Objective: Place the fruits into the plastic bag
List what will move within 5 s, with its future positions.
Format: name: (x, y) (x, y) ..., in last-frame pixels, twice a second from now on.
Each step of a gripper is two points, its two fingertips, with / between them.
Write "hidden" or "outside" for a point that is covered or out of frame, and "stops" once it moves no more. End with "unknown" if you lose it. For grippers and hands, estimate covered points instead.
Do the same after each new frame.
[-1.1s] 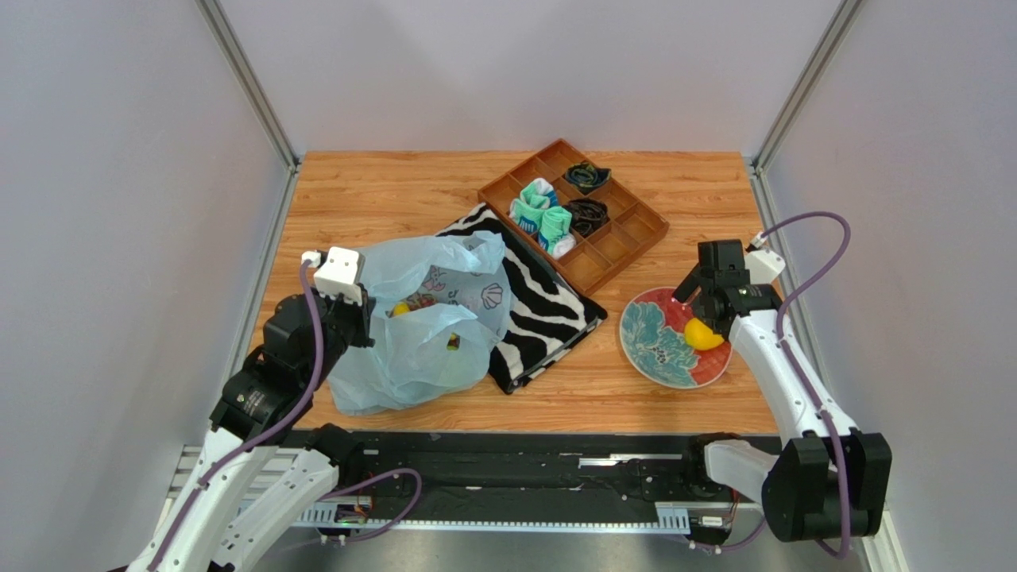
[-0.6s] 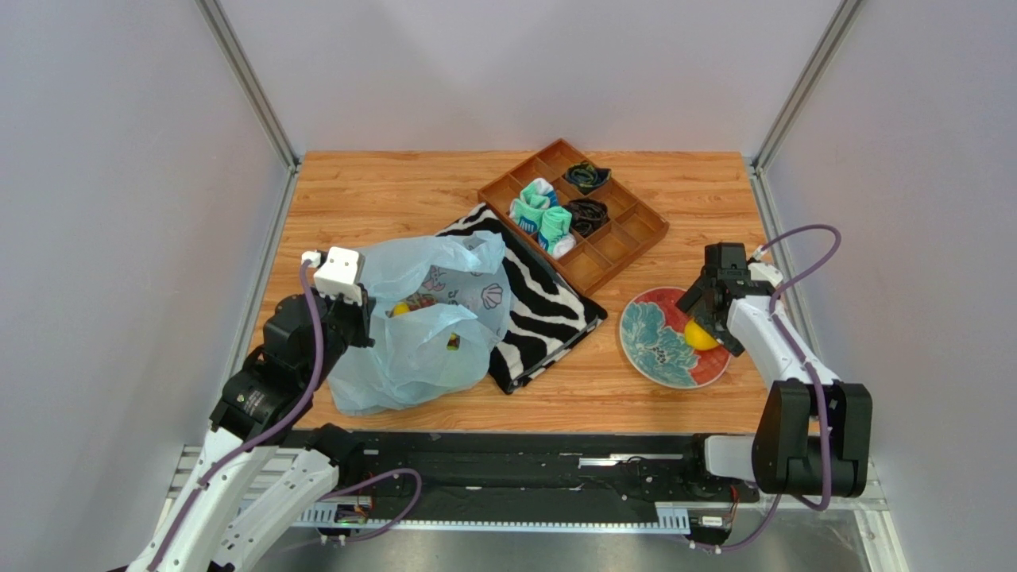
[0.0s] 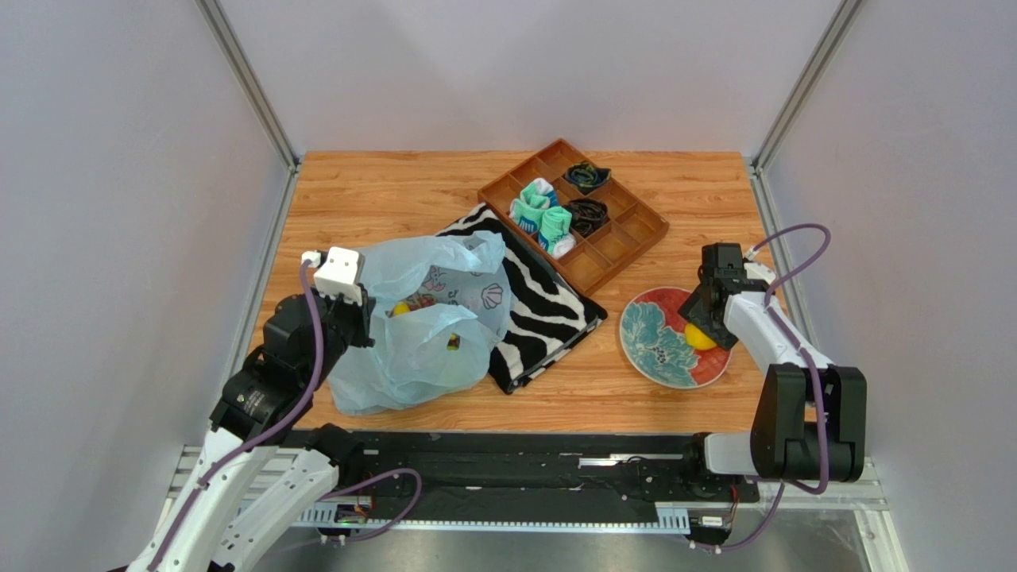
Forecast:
yellow lemon: (702, 334) (696, 319) (612, 297) (499, 277) (456, 295) (454, 297) (453, 310) (453, 313) (453, 313) (407, 303) (321, 284)
light blue plastic bag: (418, 321) (418, 321) (418, 321) (418, 321) (418, 321) (418, 321) (418, 321) (418, 321) (418, 321) (394, 303) (349, 270)
robot's left gripper: (373, 299)/(373, 299) (373, 299)/(373, 299) (373, 299)/(373, 299) (373, 299)/(373, 299) (373, 299)/(373, 299) (373, 299)/(373, 299) (373, 299)/(373, 299) (373, 299)/(373, 299) (373, 299)/(373, 299) (364, 298)/(364, 298) (275, 281)/(275, 281)
robot's right gripper: (693, 322)/(718, 341) (686, 305)/(711, 326) (605, 290)/(630, 300) (492, 281)/(517, 280) (441, 306)/(466, 300) (441, 311)/(467, 304) (438, 313)/(469, 302) (466, 283)/(496, 272) (499, 306)/(528, 299) (481, 297)/(481, 297) (360, 234)/(360, 234)

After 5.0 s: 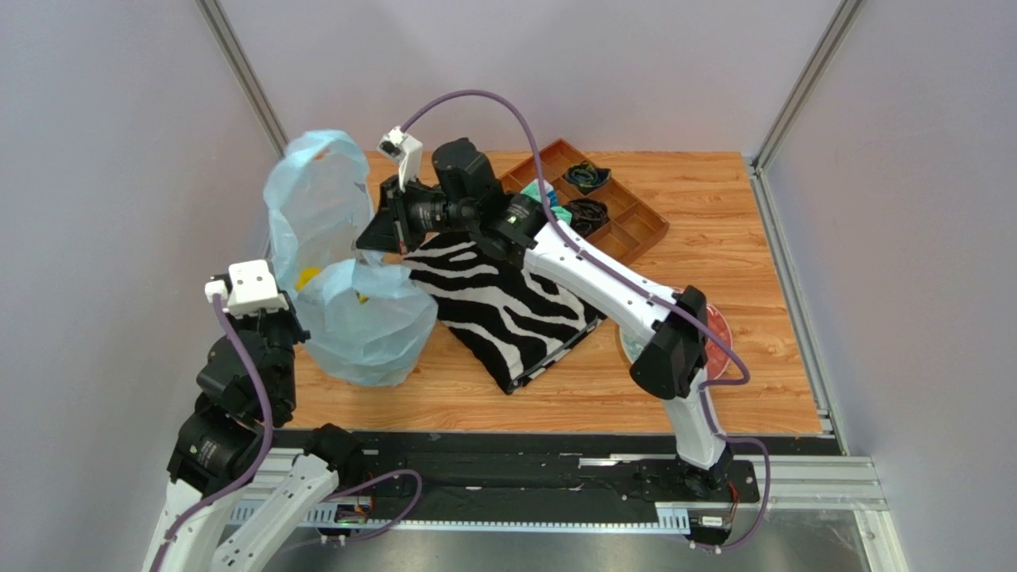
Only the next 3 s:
yellow lemon: (313, 283) hidden hidden hidden (360, 294) stops
light blue plastic bag: (345, 267) (348, 302) (362, 303) (386, 307) (385, 309) (388, 308) (398, 304)
robot's left gripper: (276, 286)/(276, 286) (313, 302)/(313, 302) (312, 302)/(312, 302) (301, 302)/(331, 301) (276, 304)/(329, 299) stops
robot's right gripper: (361, 241)/(361, 241) (375, 286)/(375, 286) (367, 257)/(367, 257) (372, 277)/(372, 277) (371, 285)/(392, 274) (418, 244)/(441, 235) (505, 222)/(534, 215)

